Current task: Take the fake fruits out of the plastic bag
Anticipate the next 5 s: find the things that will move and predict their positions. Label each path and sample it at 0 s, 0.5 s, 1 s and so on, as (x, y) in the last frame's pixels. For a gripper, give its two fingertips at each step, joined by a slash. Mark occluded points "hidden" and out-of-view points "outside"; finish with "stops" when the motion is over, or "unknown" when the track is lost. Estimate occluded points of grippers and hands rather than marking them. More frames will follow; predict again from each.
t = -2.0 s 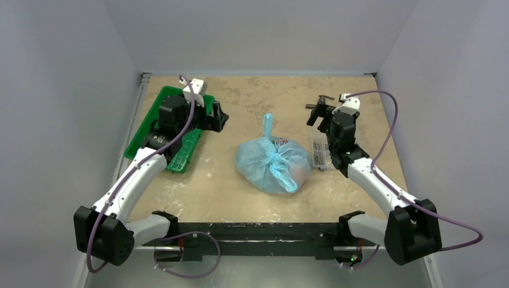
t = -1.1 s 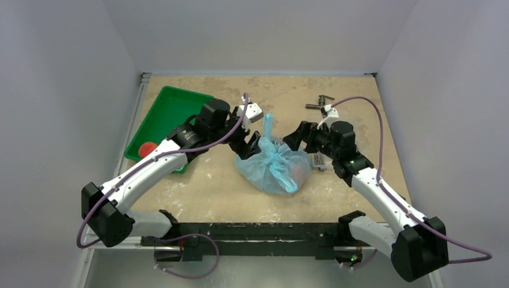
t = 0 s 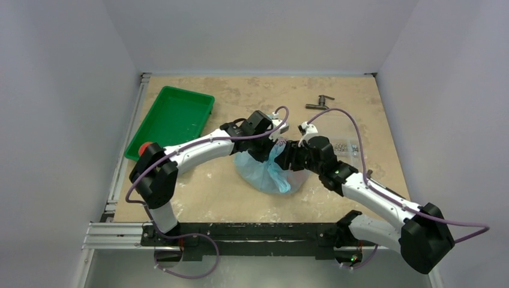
light blue plastic bag: (271, 165) (270, 165) (269, 164) (269, 165) (267, 167) (266, 164) (262, 162) stops
robot's left gripper: (267, 159)/(268, 159) (271, 155)/(271, 156) (257, 143)/(258, 143) (253, 140)/(265, 149) (258, 146)/(266, 153) (256, 143)/(256, 143) (253, 137)/(253, 137) (253, 137)/(253, 138) (253, 138)/(254, 138) (248, 134)/(248, 134) (244, 129)/(244, 130)
robot's right gripper: (275, 159)/(285, 158) (275, 158)/(282, 157) (286, 160)/(287, 160) (279, 164)/(280, 163) (275, 165)/(276, 165) (282, 160)/(282, 160) (285, 155)/(289, 154) (267, 155)/(277, 148) (262, 154)/(269, 150) (278, 160)/(279, 160) (280, 157)/(282, 157)

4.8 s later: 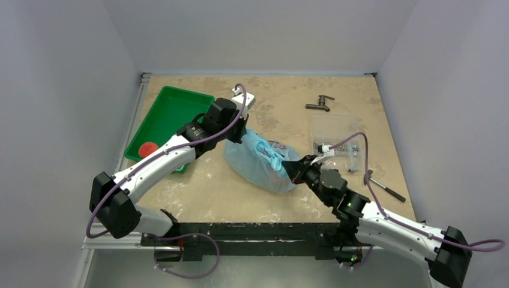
light blue plastic bag: (261, 162) (260, 161) (260, 161) (260, 161) (259, 163) (258, 166) (258, 167) (257, 168) (259, 169) stops
robot's left gripper: (245, 131)/(245, 131) (245, 130)/(245, 130) (246, 130)/(246, 130) (243, 130)/(244, 130) (236, 136)/(248, 142) (251, 133)/(266, 143) (252, 147)/(259, 151) (238, 132)/(238, 132) (243, 140)/(247, 141) (255, 146)/(267, 153) (261, 148)/(262, 149)
robot's right gripper: (283, 162)/(284, 162) (272, 153)/(285, 149) (261, 150)/(272, 144) (278, 153)/(279, 153) (270, 157)/(272, 156) (267, 160)/(268, 160) (267, 160)/(268, 160) (283, 154)/(285, 154) (288, 162)/(289, 162) (282, 163)/(284, 163) (281, 158)/(282, 158)

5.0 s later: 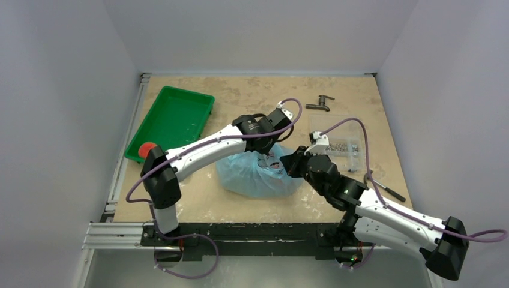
light blue plastic bag: (259, 172) (259, 147) (254, 156) (251, 168) (251, 170) (252, 171) (254, 171) (254, 170) (254, 159) (270, 113) (266, 135)
robot's left gripper: (261, 146)/(261, 146) (245, 92)/(245, 92) (233, 147)/(233, 147) (228, 156)/(229, 156) (226, 162)/(226, 162) (218, 167)/(226, 170) (220, 163)/(230, 176) (233, 158)/(240, 174) (232, 133)/(233, 134) (221, 53)/(222, 53) (227, 107)/(228, 108)
robot's right gripper: (281, 157)/(283, 157) (292, 124)/(293, 125) (268, 163)/(284, 157) (258, 166)/(277, 155) (232, 153)/(244, 141) (231, 152)/(232, 152) (235, 150)/(235, 149) (236, 149)/(237, 149) (259, 127)/(260, 127) (308, 68)/(309, 68) (271, 147)/(273, 146)

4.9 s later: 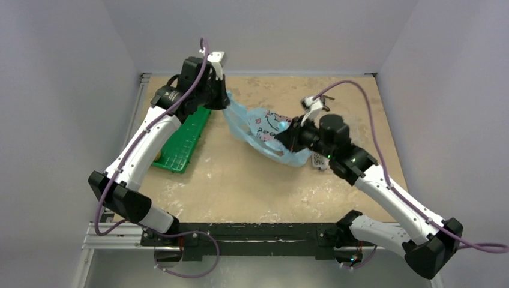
light blue plastic bag: (266, 134) (261, 141) (257, 146) (256, 146) (254, 146) (258, 154) stops
robot's left gripper: (229, 101)/(230, 102) (197, 125)/(217, 125) (190, 173)/(202, 166) (220, 181)/(227, 169) (237, 169)/(241, 161) (236, 159)/(237, 159) (232, 162)/(232, 162) (231, 164)/(231, 164) (230, 166)/(231, 166) (213, 174)/(214, 174) (211, 179)/(211, 179)
robot's right gripper: (276, 135)/(278, 134) (263, 164)/(264, 163) (256, 161)/(258, 160) (252, 158)/(254, 157) (247, 163)/(249, 161) (249, 208)/(256, 202) (248, 205)/(260, 194) (233, 165)/(257, 154) (236, 165)/(257, 154) (277, 130)/(278, 129) (273, 104)/(274, 103)

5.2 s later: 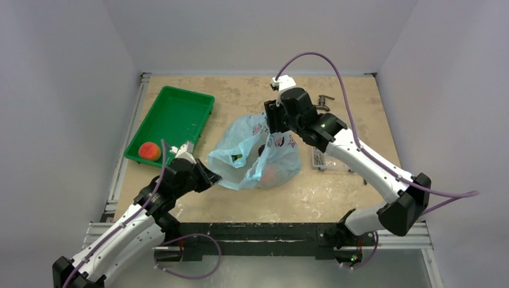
light blue plastic bag: (256, 154) (258, 156) (254, 158) (250, 160) (248, 161) (249, 162) (253, 161) (256, 162) (260, 163) (263, 163) (265, 163)
robot's left gripper: (220, 177)/(220, 177) (226, 183)/(231, 181) (201, 160)/(220, 166) (227, 141)/(248, 151) (232, 145)/(233, 145) (214, 137)/(227, 140) (220, 162)/(227, 164) (250, 171)/(255, 171) (259, 168)/(266, 168) (263, 170)/(280, 169) (270, 172)/(281, 171)
robot's right gripper: (268, 121)/(281, 116) (272, 136)/(297, 128) (269, 155)/(290, 150) (253, 156)/(278, 152) (287, 182)/(289, 182) (279, 191)/(281, 190) (277, 186)/(279, 186) (281, 186)/(282, 186) (287, 193)/(288, 193) stops

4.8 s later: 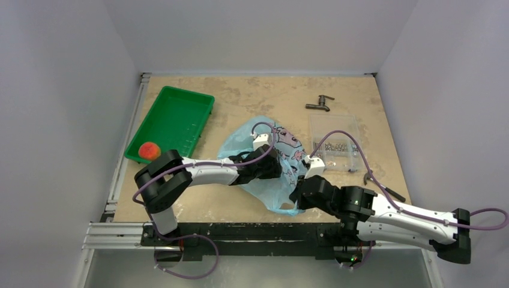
orange fake fruit: hidden (266, 171) (253, 176) (200, 176) (176, 161) (178, 154) (178, 151) hidden hidden hidden hidden
robot's left gripper: (270, 172)/(281, 171) (263, 166)/(276, 166) (246, 168)/(258, 170) (184, 171)/(199, 169) (161, 150)/(175, 146) (168, 145)/(181, 143) (171, 148)/(183, 145) (164, 150)/(185, 146) (161, 146)/(184, 137) (219, 177)/(236, 175) (257, 167)/(267, 166)

